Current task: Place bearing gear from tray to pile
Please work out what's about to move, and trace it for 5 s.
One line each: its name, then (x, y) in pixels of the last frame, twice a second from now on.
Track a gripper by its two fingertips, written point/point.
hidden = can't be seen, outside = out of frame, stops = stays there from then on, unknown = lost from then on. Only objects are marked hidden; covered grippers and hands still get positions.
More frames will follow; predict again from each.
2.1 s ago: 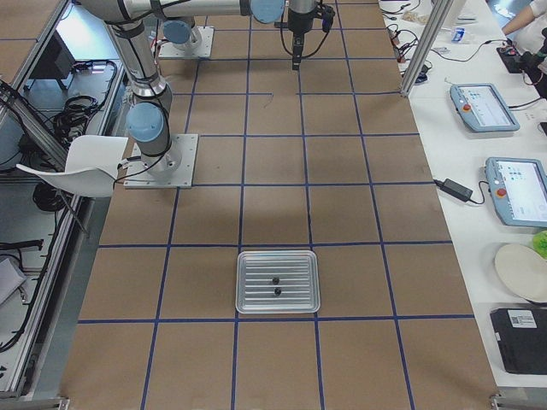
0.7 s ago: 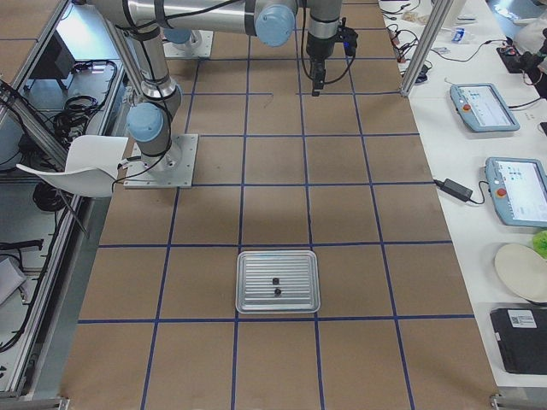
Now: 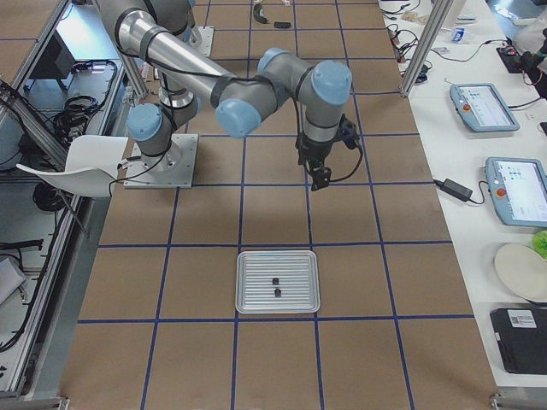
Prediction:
small black bearing gear: (275, 280) (275, 280) (275, 280) (275, 280) (275, 280) (275, 280) (275, 279) (283, 260) (302, 200) (311, 117) (302, 87)
robot's right gripper: (299, 184)/(314, 209) (281, 247)/(305, 266) (274, 266)/(298, 279) (270, 270)/(292, 280) (266, 274)/(286, 285) (269, 277)/(282, 285) (271, 279)/(279, 283) (273, 270)/(279, 274) (303, 197)/(308, 201) (312, 109)/(316, 113) (299, 79)/(300, 83)

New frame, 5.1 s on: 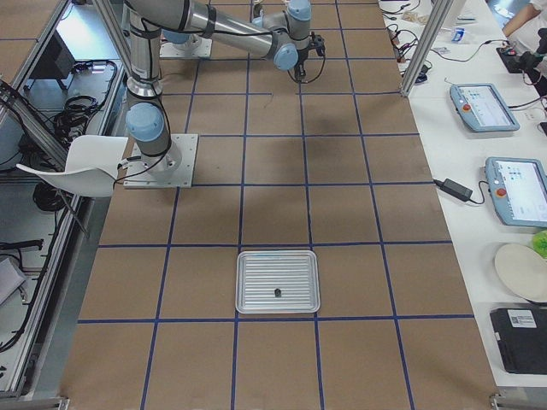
small black bearing gear: (298, 81) (292, 85) (287, 88) hidden hidden hidden (287, 88) (287, 88) (287, 88) (289, 83) (294, 70)
small black bearing gear: (278, 292) (278, 292) (278, 292) (278, 292) (278, 292) (278, 292) (278, 292) (278, 292) (278, 292) (285, 276) (301, 236)
robot's left gripper: outside outside outside/(273, 1) (276, 0)/(277, 11) (285, 27)/(285, 38) (289, 54)/(289, 66) (287, 71)/(288, 83) (287, 77)/(286, 88) (286, 81)/(286, 90) (286, 84)/(286, 90) (289, 81)/(288, 84)
robot's right gripper: (296, 78)/(297, 82) (287, 81)/(289, 86) (293, 74)/(297, 86) (308, 89)/(315, 104) (309, 149)/(321, 166) (283, 227)/(295, 248) (273, 276)/(290, 293) (273, 283)/(290, 298) (273, 289)/(283, 297) (274, 290)/(280, 295) (287, 262)/(292, 267)

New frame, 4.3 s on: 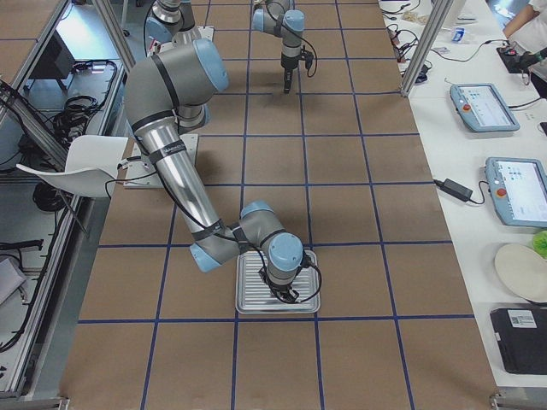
small black bearing gear: (287, 88) (292, 75) (297, 63) hidden hidden hidden hidden hidden hidden hidden hidden
small black bearing gear: (278, 292) (295, 252) (311, 213) (316, 166) (310, 114) (302, 91) (295, 91) stops
robot's left gripper: (286, 83)/(286, 91) (287, 84)/(287, 88) (294, 67)/(294, 70) (301, 25)/(301, 29) (296, 4)/(296, 7) outside (279, 4)/(279, 6) (277, 10)/(277, 12) (277, 13)/(277, 15) (284, 2)/(284, 11) outside/(300, 8)
robot's right gripper: (274, 291)/(280, 296) (278, 282)/(283, 287) (307, 216)/(311, 221) (326, 145)/(329, 149) (317, 103)/(319, 107) (297, 87)/(297, 90) (293, 90)/(293, 94) (303, 73)/(304, 85) (304, 54)/(306, 67) (296, 52)/(295, 66) (300, 47)/(298, 64)

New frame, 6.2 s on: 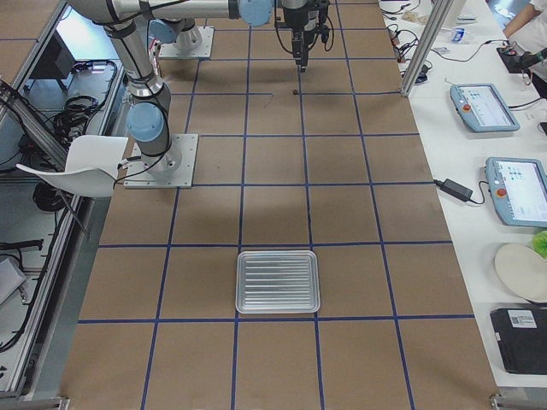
small black bearing gear: (295, 91) (295, 91) (295, 91) (295, 91) (299, 83) (306, 67) hidden hidden hidden hidden hidden
robot's left gripper: (301, 58)/(302, 70) (298, 76)/(298, 88) (295, 84)/(295, 95) (294, 90)/(294, 95) (297, 85)/(297, 89) (307, 53)/(307, 56) (303, 10)/(303, 13) outside outside/(283, 2) (283, 6)/(282, 8) (281, 10)/(280, 12)

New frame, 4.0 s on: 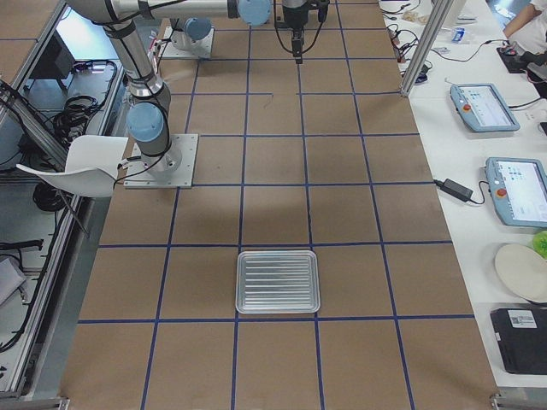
robot's left gripper: outside/(283, 2) (283, 6)/(282, 8) (281, 10)/(280, 12) (280, 11)/(280, 13) (279, 10)/(278, 12) (276, 11)/(276, 14) outside/(279, 7) outside outside outside outside

